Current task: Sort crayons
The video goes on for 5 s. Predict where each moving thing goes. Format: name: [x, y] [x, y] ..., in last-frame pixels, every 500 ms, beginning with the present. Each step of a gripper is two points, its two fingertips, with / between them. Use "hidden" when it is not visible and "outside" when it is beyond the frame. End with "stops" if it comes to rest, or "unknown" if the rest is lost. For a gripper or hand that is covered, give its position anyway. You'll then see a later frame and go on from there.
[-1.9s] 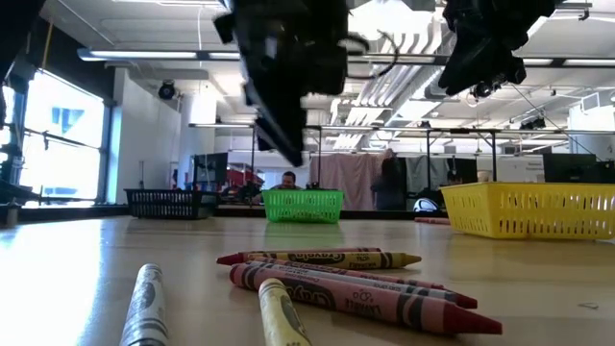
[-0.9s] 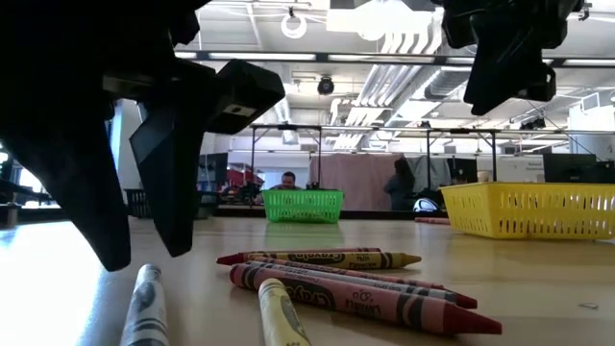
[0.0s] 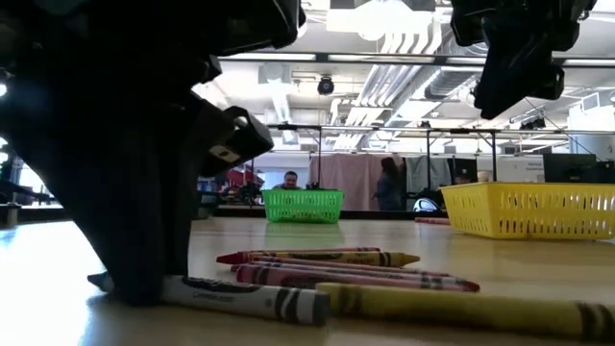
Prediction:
gray crayon: [209, 295] [209, 227] [209, 160] [187, 117] [181, 155] [179, 169] hidden hidden hidden hidden hidden
yellow crayon: [471, 310] [472, 304] [472, 298] stops
robot's left gripper: outside outside [198, 186]/[198, 186] [182, 110]/[182, 110] [180, 154]/[180, 154] [178, 167]/[178, 168] [177, 169]/[180, 173] [240, 116]/[244, 115] [261, 15]/[265, 9] outside outside
robot's right gripper: [484, 108]/[487, 117] [485, 138]/[486, 142] [469, 155]/[470, 156] [447, 155]/[449, 156] [438, 154]/[442, 156] [434, 153]/[439, 156] [433, 152]/[439, 155] [442, 151]/[449, 153] [446, 184]/[456, 185] [457, 214]/[468, 212] [457, 227]/[467, 225]

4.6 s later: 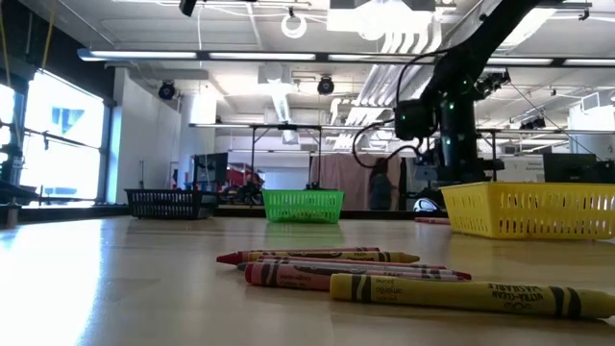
red crayon: [448, 221] [448, 221] [448, 221] [451, 206] [460, 153] hidden hidden hidden hidden hidden hidden
robot's left gripper: outside outside [255, 2]/outside [248, 2]/outside [244, 5]/[248, 1] [240, 21]/[244, 20] [237, 28]/[240, 27] stops
robot's right gripper: [459, 220]/[469, 217] [457, 228]/[467, 225] [457, 228]/[462, 228] [469, 223]/[470, 223] [449, 147]/[450, 147] [541, 128]/[542, 129] [514, 136]/[523, 140] [455, 171]/[464, 172] [469, 212]/[476, 211] [467, 204]/[473, 203] [469, 211]/[475, 210]

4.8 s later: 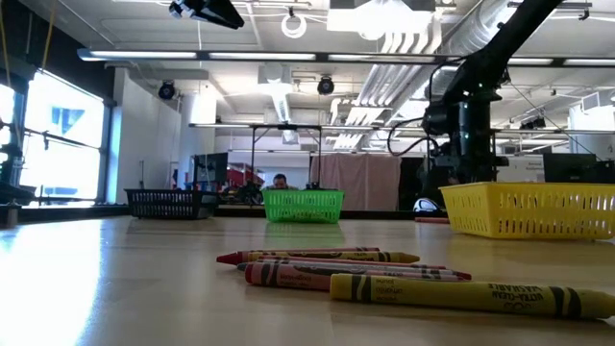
yellow crayon: hidden hidden hidden hidden hidden [351, 164] [305, 155] hidden hidden hidden hidden
robot's left gripper: [240, 27]/[243, 26] [239, 27]/[243, 25] [239, 27]/[243, 25] [239, 27]/[243, 25] [239, 28]/[243, 26] [239, 28]/[243, 26] [241, 28]/[245, 25] [235, 39]/[239, 36] [234, 40]/[239, 37] [236, 36]/[240, 32] [237, 32]/[241, 28]
robot's right gripper: [470, 205]/[476, 205] [464, 214]/[470, 214] [461, 223]/[466, 223] [459, 224]/[461, 223] [450, 212]/[451, 212] [335, 148]/[336, 148] [313, 168]/[314, 169] [357, 174]/[363, 175] [415, 186]/[422, 187] [431, 207]/[438, 207] [434, 225]/[441, 225]

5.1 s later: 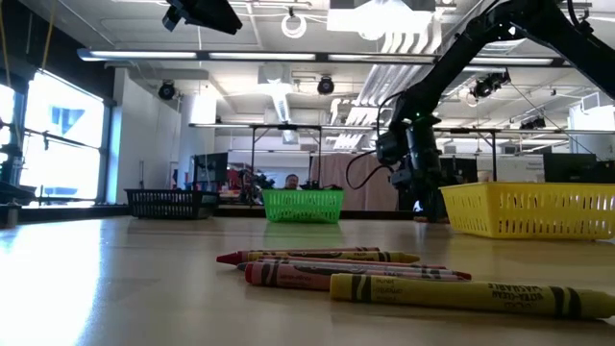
red crayon: [437, 220] [462, 205] [487, 191] [511, 176] hidden hidden hidden hidden hidden hidden hidden
yellow crayon: hidden hidden hidden [431, 218] [431, 218] [431, 218] [431, 218] [431, 218] [431, 218] [431, 218] [395, 183]
robot's left gripper: [237, 32]/[241, 28] [237, 32]/[241, 29] [236, 34]/[240, 31] [236, 34]/[240, 31] [236, 34]/[240, 31] [253, 29]/[257, 26] [286, 35]/[291, 33] [281, 36]/[285, 34] [281, 39]/[286, 37] [284, 36]/[289, 34] [286, 35]/[290, 33]
robot's right gripper: [434, 226]/[441, 227] [447, 205]/[448, 205] [449, 126]/[450, 126] [508, 176]/[509, 177] [493, 165]/[496, 169] [436, 166]/[441, 168] [436, 198]/[439, 197] [435, 215]/[437, 214] [429, 222]/[432, 221] [432, 222]/[433, 222] [389, 184]/[389, 185]

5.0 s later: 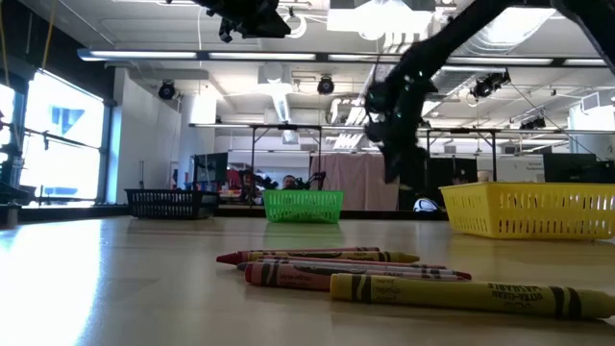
yellow crayon: [395, 183] [304, 155] [291, 174] [297, 204] [299, 210] stops
robot's left gripper: [286, 35]/[290, 33] [289, 32]/[293, 29] [292, 35]/[296, 32] [282, 55]/[286, 53] [272, 71]/[276, 70] [256, 88]/[260, 87] [261, 84]/[265, 81] [255, 65]/[256, 58] [244, 56]/[244, 50] [248, 65]/[249, 59] [251, 70]/[252, 65]
robot's right gripper: [389, 184]/[389, 185] [286, 138]/[286, 139] [292, 183]/[293, 183] [303, 185]/[310, 187] [422, 121]/[427, 125] [514, 60]/[525, 63] outside outside outside outside outside

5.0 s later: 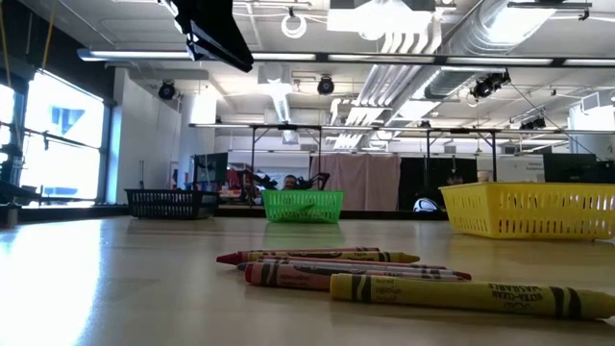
yellow crayon: hidden hidden hidden hidden hidden [526, 248] [500, 245] [474, 242] [451, 240] [441, 239] [431, 238]
robot's left gripper: [251, 70]/[252, 65] [256, 65]/[258, 60] outside outside outside outside outside outside outside outside [214, 107]/[215, 107]
robot's right gripper: outside outside [426, 21]/[426, 22] outside outside outside outside outside outside outside outside

